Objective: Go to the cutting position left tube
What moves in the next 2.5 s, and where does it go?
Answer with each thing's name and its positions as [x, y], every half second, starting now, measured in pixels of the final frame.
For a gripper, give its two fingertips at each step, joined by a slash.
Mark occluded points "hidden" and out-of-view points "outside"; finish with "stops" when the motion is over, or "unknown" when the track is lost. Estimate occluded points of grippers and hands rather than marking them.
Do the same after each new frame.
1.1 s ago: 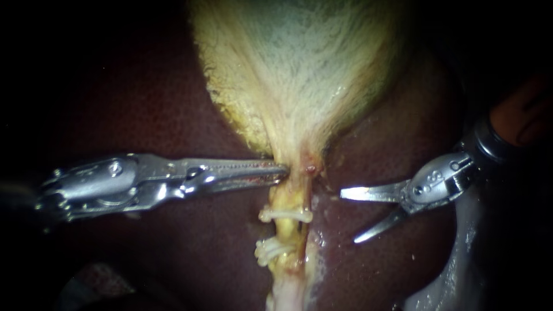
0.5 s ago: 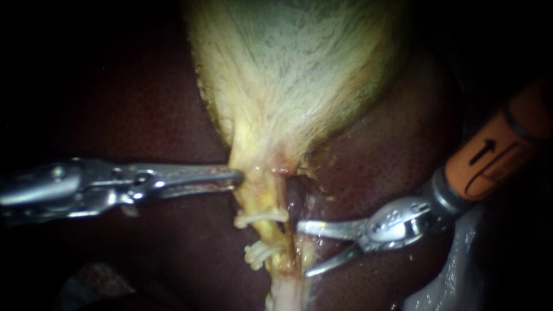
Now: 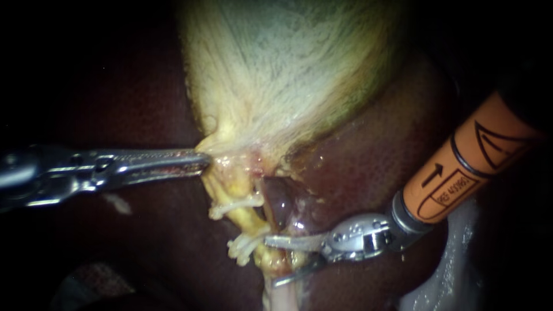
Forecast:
yellowish duct with white clips: [246, 221] [247, 229] [247, 235] stops
left gripper: [211, 157]/[210, 166] [213, 169]/[211, 178] [214, 178]/[213, 187] [218, 176]/[216, 183] [228, 173]/[227, 181] [232, 176]/[230, 184]
right gripper: [264, 240]/[274, 284] [257, 225]/[265, 269] [252, 218]/[256, 261] [247, 237]/[244, 279] [215, 238]/[223, 278] [208, 239]/[218, 280]

